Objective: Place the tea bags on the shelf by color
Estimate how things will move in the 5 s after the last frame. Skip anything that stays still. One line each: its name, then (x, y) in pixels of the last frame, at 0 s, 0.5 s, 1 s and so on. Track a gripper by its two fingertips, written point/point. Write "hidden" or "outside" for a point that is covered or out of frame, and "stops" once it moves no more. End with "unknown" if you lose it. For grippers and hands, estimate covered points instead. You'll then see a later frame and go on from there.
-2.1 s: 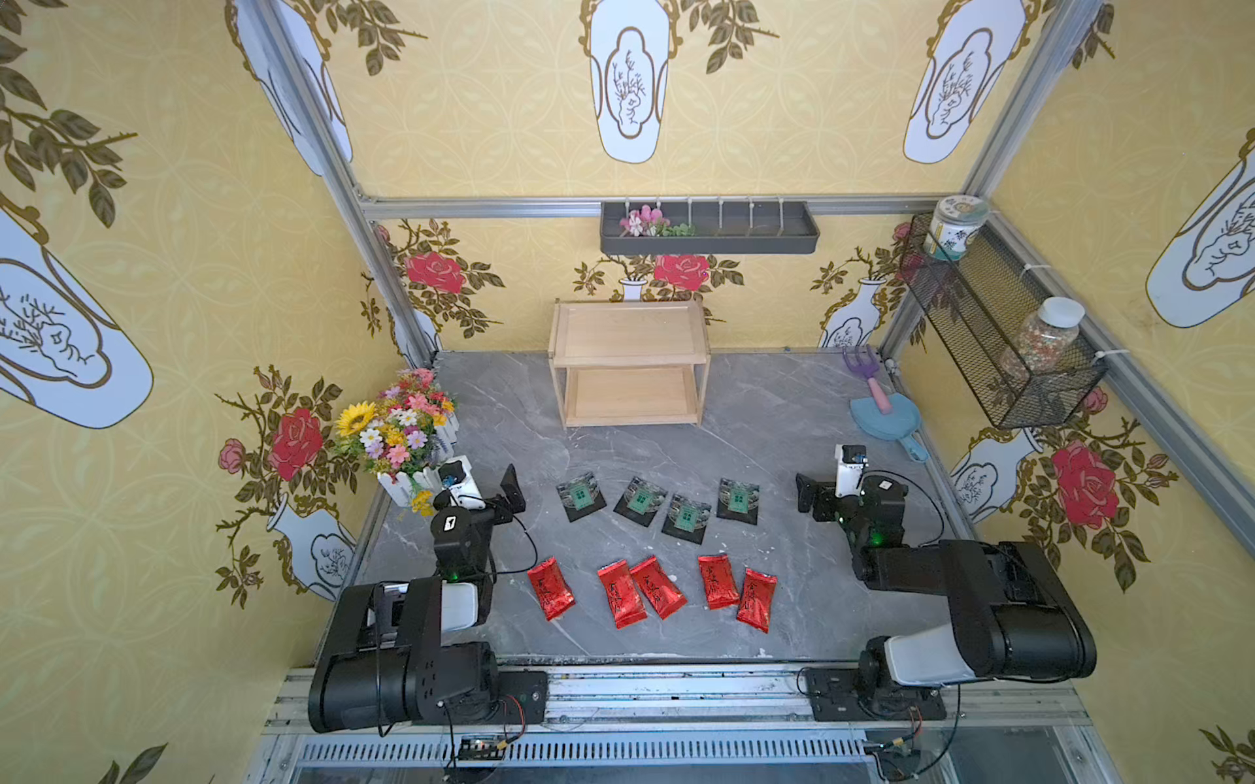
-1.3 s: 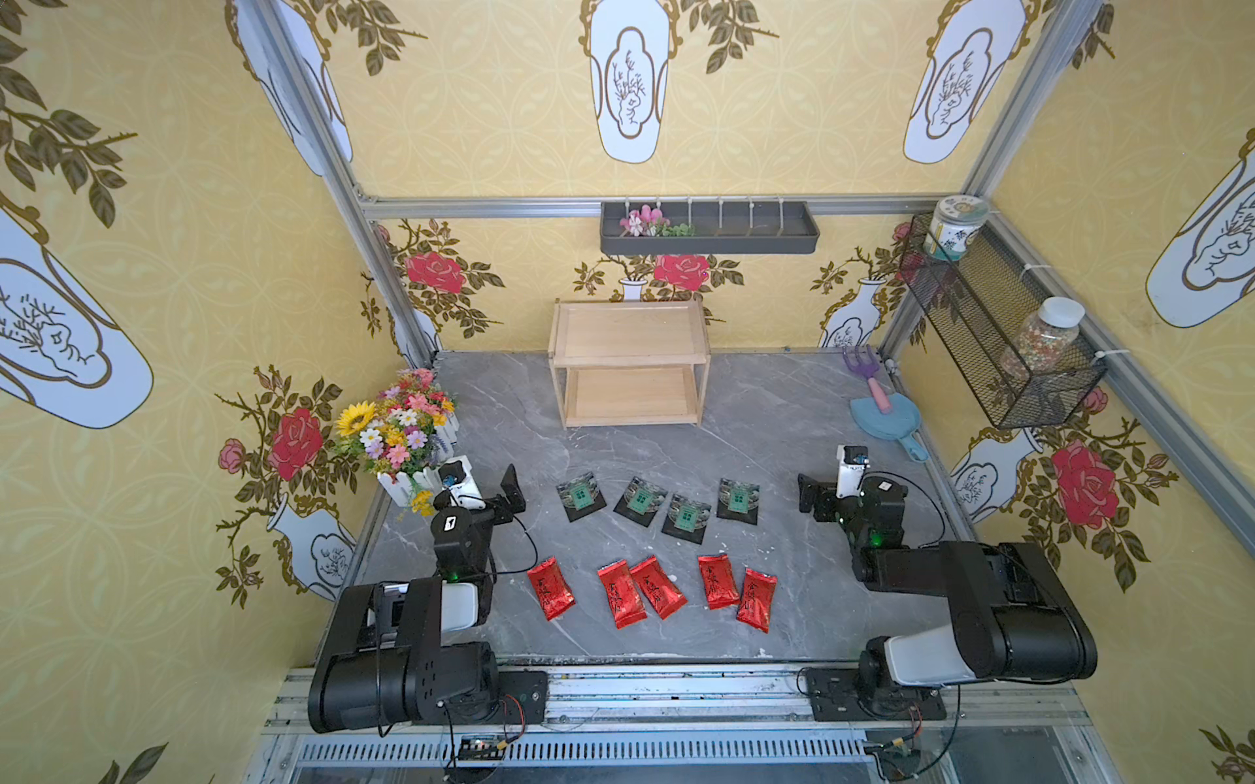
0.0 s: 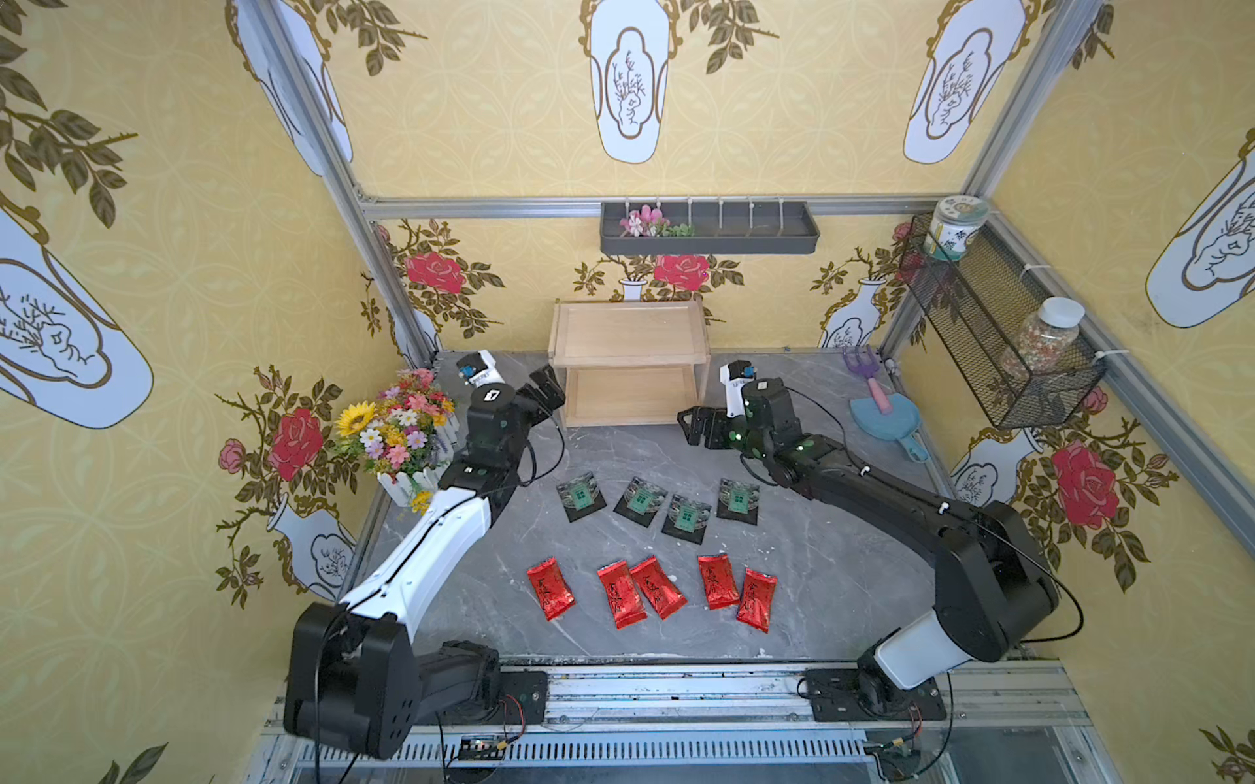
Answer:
wooden two-tier shelf: (630, 363) (630, 363) (643, 365) (659, 370) (666, 373) stops
robot's left gripper: (508, 392)/(548, 368) (530, 333)/(564, 311) (573, 337)/(599, 321) (595, 347)/(621, 332) (598, 354)/(624, 338) (585, 346)/(616, 330) (567, 383)/(598, 368) (575, 459)/(593, 446) (578, 474)/(593, 462) (572, 488)/(587, 476) (569, 496)/(583, 484)
robot's right gripper: (680, 416)/(718, 417) (681, 351)/(715, 358) (679, 347)/(706, 354) (701, 357)/(731, 366) (712, 354)/(745, 366) (727, 351)/(766, 362) (687, 412)/(726, 409) (607, 485)/(629, 478) (597, 485)/(611, 483) stops

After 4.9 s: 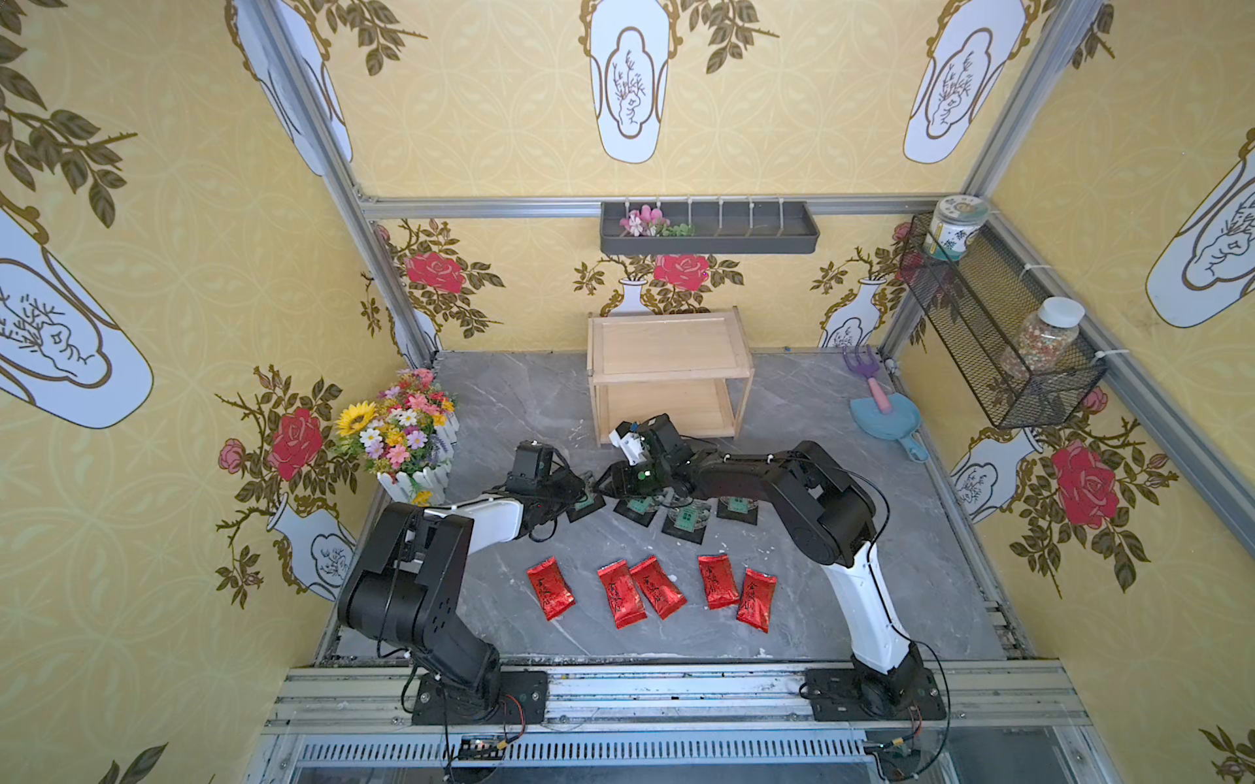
green tea bag: (580, 496) (580, 496) (587, 486) (604, 462) (614, 378) (615, 352) stops
robot's left gripper: (569, 495)/(583, 483) (569, 496)/(583, 485) (569, 494)/(584, 483) (558, 433)/(575, 420) (562, 403)/(580, 390) (566, 400)/(584, 387) (567, 402)/(586, 390) (572, 405)/(591, 392) (572, 407)/(591, 394) (607, 452)/(624, 441) (615, 475)/(630, 466)
robot's right gripper: (594, 488)/(606, 489) (593, 488)/(600, 490) (594, 489)/(595, 489) (613, 465)/(614, 466) (631, 376)/(631, 377) (630, 343)/(631, 344) (629, 348)/(631, 350) (623, 347)/(630, 353) (630, 341)/(644, 349) (641, 446)/(657, 445) (650, 507)/(665, 507)

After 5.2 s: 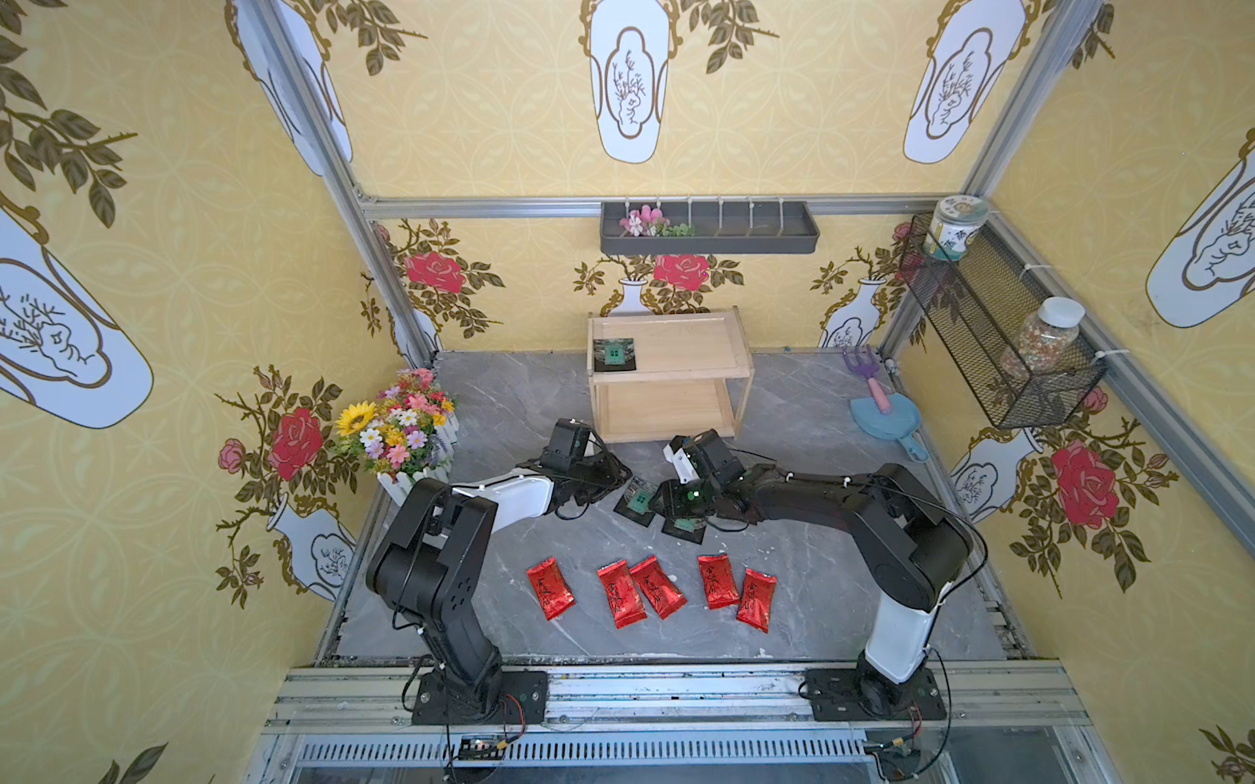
green tea bag: (639, 500) (639, 502) (631, 506) (627, 506) (627, 505) (627, 504) (629, 499) (647, 469) (657, 410) (661, 352) (659, 347)
robot's left gripper: (617, 482)/(631, 473) (624, 486)/(638, 478) (622, 498)/(634, 490) (620, 496)/(631, 488) (615, 506)/(626, 499) (614, 508)/(625, 501) (612, 504)/(624, 496) (599, 461)/(612, 453) (600, 421)/(615, 413) stops
robot's right gripper: (649, 506)/(664, 506) (651, 500)/(664, 500) (640, 494)/(652, 494) (636, 491)/(647, 492) (642, 495)/(652, 498) (639, 496)/(645, 499) (639, 493)/(640, 493) (658, 469)/(659, 470) (668, 394)/(669, 395) (675, 343)/(675, 343) (672, 339)/(673, 340)

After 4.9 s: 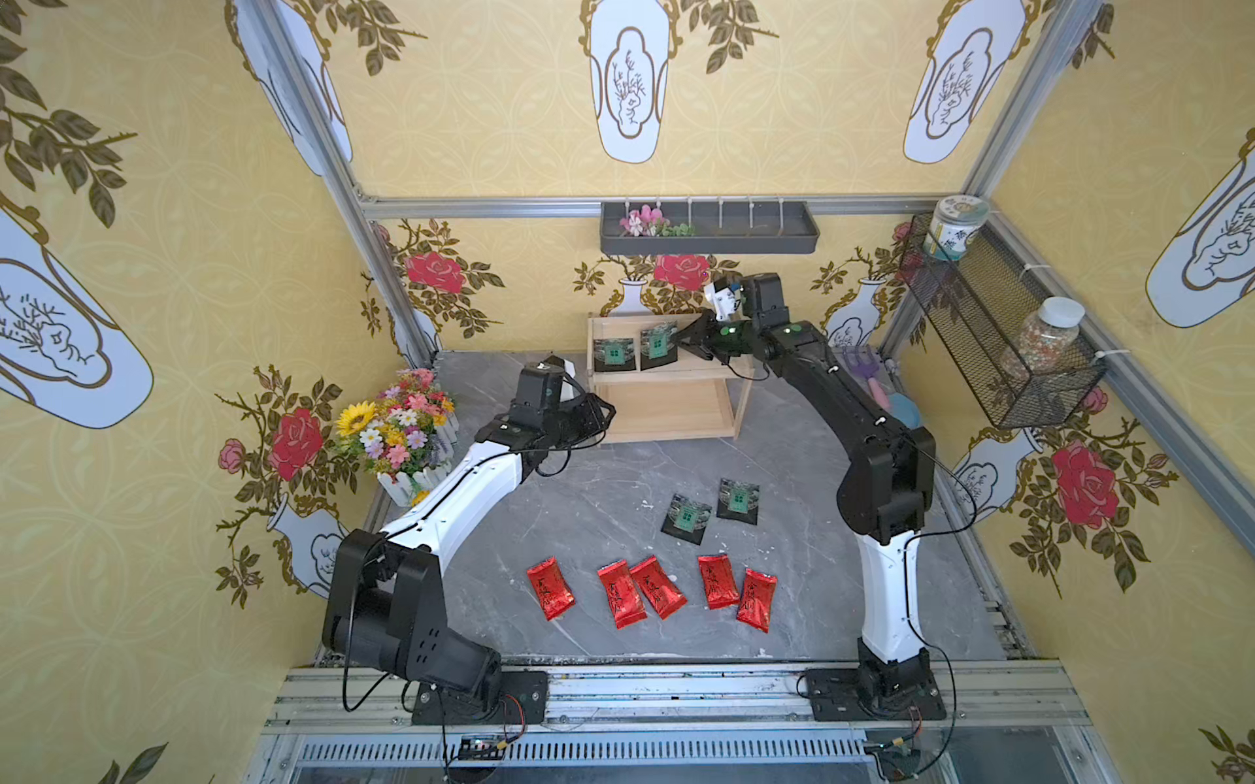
green tea bag: (686, 517) (686, 517) (686, 517) (686, 517) (686, 517) (686, 517) (685, 518) (682, 520) (681, 518) (681, 498) (680, 469)
robot's left gripper: (600, 417)/(614, 409) (600, 416)/(615, 408) (601, 417)/(615, 410) (602, 420)/(617, 413) (627, 457)/(642, 450) (658, 487)/(674, 483) (663, 504)/(678, 500) (671, 511)/(679, 508) (672, 516)/(675, 515) (676, 494)/(677, 493) (669, 459)/(670, 459)
robot's right gripper: (672, 338)/(673, 338) (668, 337)/(676, 343) (665, 344)/(673, 349) (665, 338)/(677, 345) (678, 390)/(697, 392) (695, 497)/(713, 498) (694, 514)/(704, 517) (689, 514)/(698, 517) (691, 510)/(700, 512) (694, 470)/(704, 473) (690, 451)/(699, 461)

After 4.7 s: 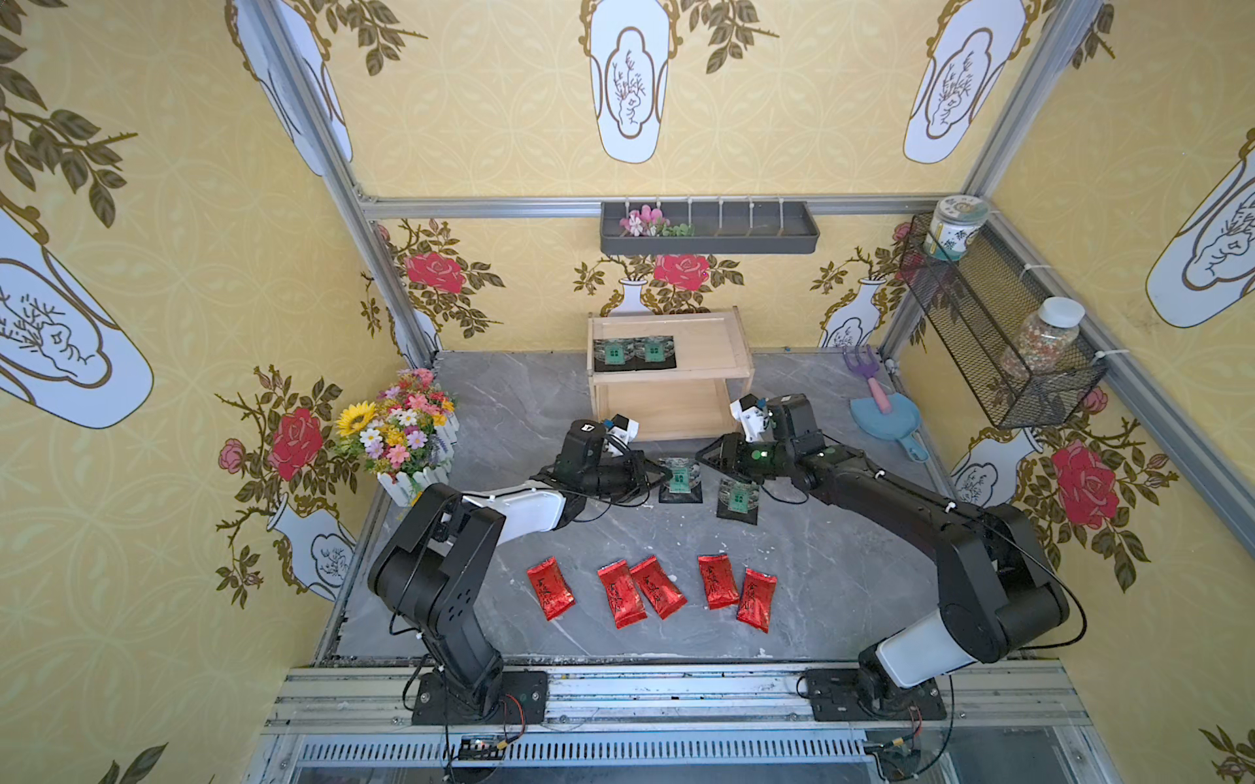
green tea bag: (680, 480) (680, 460) (673, 457) (673, 457) (673, 451) (687, 416) (696, 388) (699, 369) (701, 351) stops
robot's left gripper: (670, 475)/(671, 475) (670, 455)/(671, 455) (662, 452)/(663, 451) (661, 453)/(663, 452) (660, 452)/(663, 449) (648, 429)/(655, 423) (642, 412)/(651, 406) (637, 415)/(647, 409) stops
robot's right gripper: (696, 457)/(707, 463) (688, 450)/(692, 458) (688, 450)/(690, 456) (684, 452)/(686, 455) (684, 448)/(684, 449) (700, 416)/(700, 416) (716, 354)/(717, 354) (711, 330)/(712, 330) (708, 331)/(712, 334) stops

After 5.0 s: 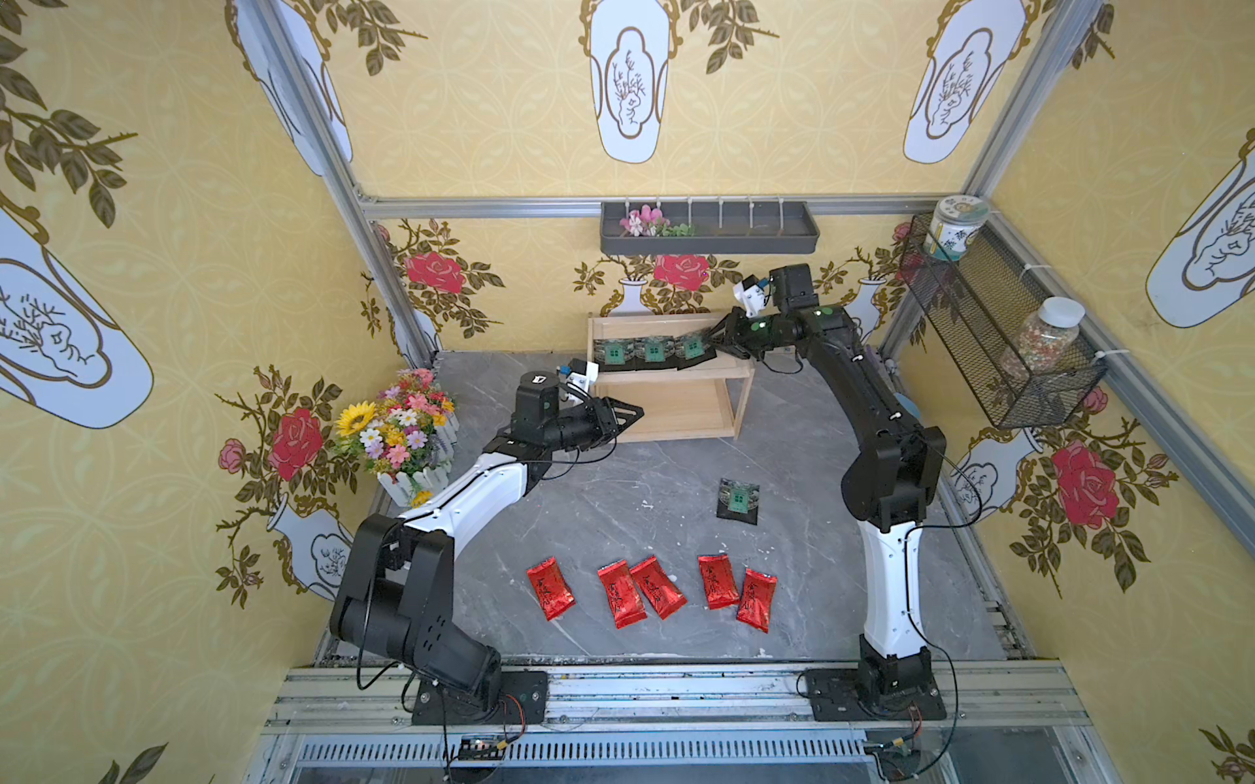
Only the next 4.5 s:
green tea bag: (737, 502) (737, 502) (737, 502) (737, 502) (737, 502) (737, 502) (733, 502) (721, 503) (711, 505) (705, 506)
robot's left gripper: (633, 417)/(642, 411) (633, 419)/(641, 413) (632, 422)/(641, 416) (659, 451)/(669, 446) (700, 470)/(713, 467) (709, 480)/(722, 477) (709, 487)/(724, 484) (698, 496)/(710, 492) (695, 499)/(706, 495) (682, 500)/(694, 496)
robot's right gripper: (703, 338)/(709, 342) (701, 340)/(710, 345) (704, 332)/(714, 338) (717, 381)/(732, 384) (739, 473)/(754, 477) (745, 493)/(762, 499) (743, 496)/(756, 500) (730, 497)/(741, 501) (718, 495)/(729, 500) (714, 497)/(725, 501)

